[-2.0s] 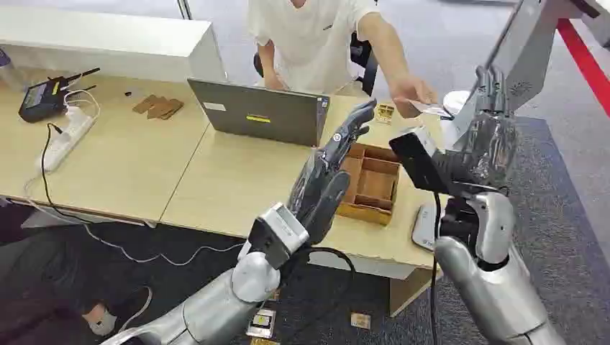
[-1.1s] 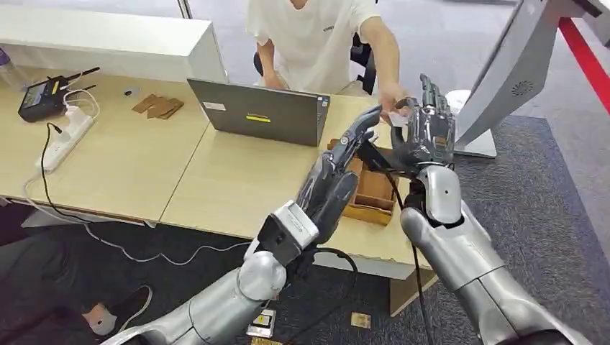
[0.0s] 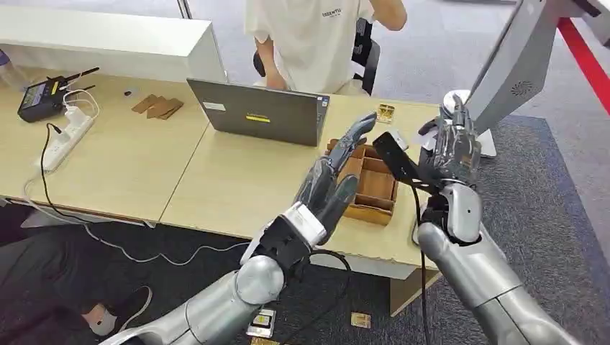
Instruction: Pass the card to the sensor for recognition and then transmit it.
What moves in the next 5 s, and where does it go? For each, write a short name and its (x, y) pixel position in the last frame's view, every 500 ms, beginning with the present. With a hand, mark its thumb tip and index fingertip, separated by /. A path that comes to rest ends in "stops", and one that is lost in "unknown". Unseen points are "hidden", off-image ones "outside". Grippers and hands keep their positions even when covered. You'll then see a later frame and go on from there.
white card: (429, 140) (466, 175) (460, 189) (453, 203) (447, 216) (445, 219) (442, 221) (440, 194) (439, 160) (436, 131) (419, 120)
left robot hand: (354, 176)/(376, 114) (344, 169)/(364, 107) (343, 164)/(366, 100) (345, 164)/(368, 101) (347, 164)/(370, 104) (350, 167)/(373, 107) (353, 170)/(376, 110) (361, 177)/(387, 115) (369, 185)/(400, 120) (378, 192)/(412, 125) (380, 194)/(415, 128)
right robot hand: (425, 148)/(421, 131) (455, 180)/(464, 166) (450, 194)/(452, 181) (446, 211)/(445, 197) (441, 222)/(447, 209) (439, 226)/(444, 214) (438, 230)/(442, 220) (437, 203)/(438, 191) (436, 169)/(435, 154) (432, 140)/(429, 123) (416, 137)/(416, 118)
human hand on the right: outside outside outside outside outside outside outside outside outside (408, 105)/(417, 119) (415, 109)/(427, 107)

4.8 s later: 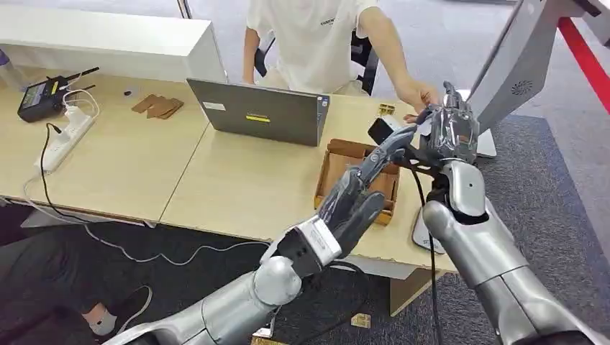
white card: (427, 127) (407, 111) (368, 111) (345, 109) stops
left robot hand: (381, 194)/(417, 127) (379, 193)/(413, 130) (366, 187)/(391, 126) (354, 181)/(374, 121) (348, 178)/(369, 116) (351, 178)/(376, 114) (357, 179)/(388, 112) (364, 185)/(397, 116) (371, 190)/(405, 122) (374, 192)/(408, 124) (375, 194)/(408, 125)
right robot hand: (423, 137)/(419, 120) (406, 136)/(412, 115) (392, 152)/(402, 112) (379, 181)/(393, 131) (372, 217)/(387, 165) (373, 227)/(385, 171) (373, 227)/(384, 173) (372, 225)/(384, 173) (370, 226)/(383, 175) (366, 224)/(378, 175) (361, 222)/(373, 174)
human hand on the right: (422, 111)/(435, 109) (405, 106)/(417, 105) (366, 99)/(372, 103) (341, 95)/(346, 101) (339, 93)/(347, 98) (334, 91)/(340, 97) (322, 90)/(325, 96) stops

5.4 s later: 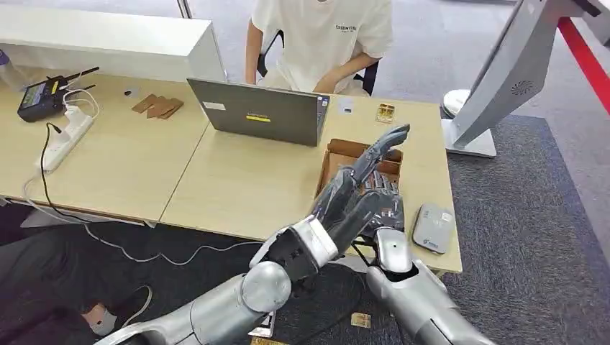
left robot hand: (376, 194)/(409, 126) (377, 196)/(410, 127) (380, 198)/(412, 129) (383, 200)/(415, 132) (385, 201)/(417, 133) (386, 203)/(420, 136) (387, 204)/(420, 138) (388, 205)/(420, 139) (388, 204)/(418, 139) (391, 211)/(426, 144) (400, 213)/(440, 147)
right robot hand: (356, 220)/(368, 173) (360, 220)/(372, 177) (366, 216)/(378, 179) (373, 211)/(385, 180) (376, 208)/(387, 177) (378, 206)/(388, 176) (379, 197)/(389, 171) (380, 184)/(389, 163) (385, 166)/(395, 142) (386, 132)/(396, 99) (403, 127)/(412, 91)
human hand on the right: (317, 90)/(320, 95) (317, 90)/(320, 95) (317, 90)/(320, 95) (317, 90)/(320, 95) (317, 90)/(320, 95) (317, 90)/(320, 95) (317, 90)/(320, 95) (317, 90)/(320, 95) (361, 73)/(354, 85) (383, 117)/(394, 118) (394, 113)/(404, 115)

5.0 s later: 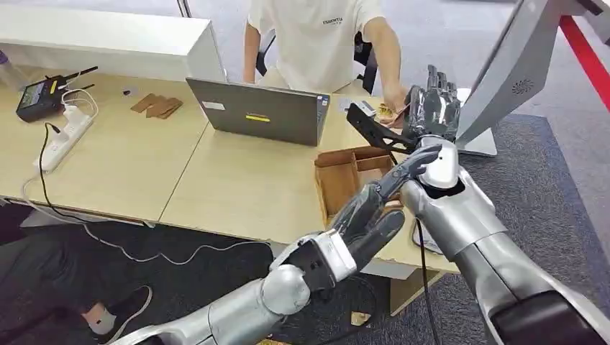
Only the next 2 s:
left robot hand: (400, 213)/(440, 147) (403, 212)/(439, 147) (390, 208)/(417, 144) (367, 203)/(386, 136) (302, 162)/(314, 96)
right robot hand: (403, 127)/(412, 91) (400, 121)/(427, 67) (404, 132)/(452, 77) (428, 156)/(491, 116) (449, 160)/(521, 120)
human hand on the right: (394, 113)/(404, 115) (385, 107)/(399, 110) (379, 107)/(393, 112) (377, 110)/(390, 120) (378, 111)/(390, 120)

